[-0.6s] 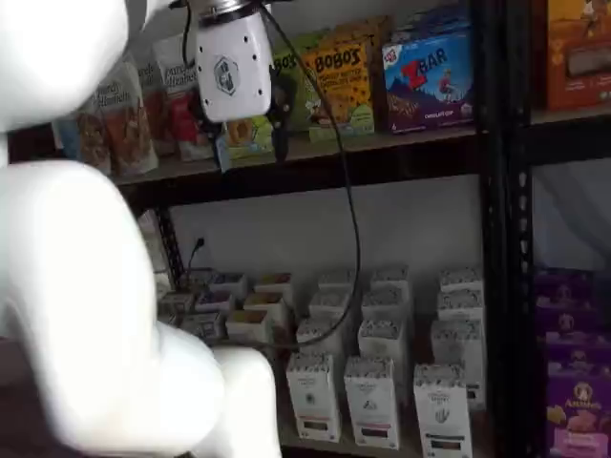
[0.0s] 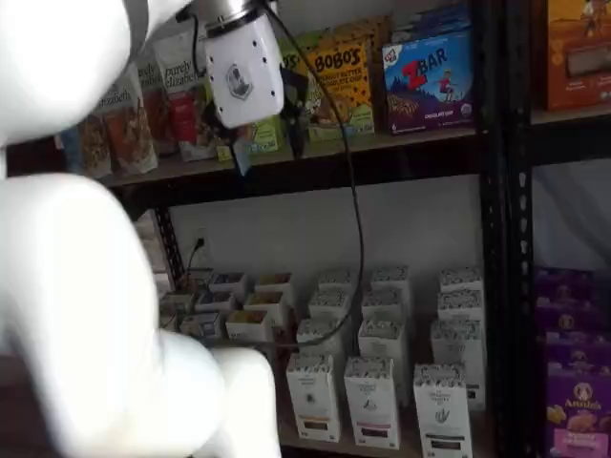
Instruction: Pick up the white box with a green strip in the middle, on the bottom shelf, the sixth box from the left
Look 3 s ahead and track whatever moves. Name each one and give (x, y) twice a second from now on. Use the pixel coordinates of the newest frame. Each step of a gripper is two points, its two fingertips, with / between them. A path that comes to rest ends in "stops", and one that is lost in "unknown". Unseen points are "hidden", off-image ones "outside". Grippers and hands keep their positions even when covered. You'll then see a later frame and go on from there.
gripper: (245, 166)/(296, 153) (273, 206)/(320, 194) (293, 258)/(337, 249) (312, 322)/(354, 316) (328, 340)/(369, 336) (341, 353)/(381, 352) (356, 370)/(396, 369)

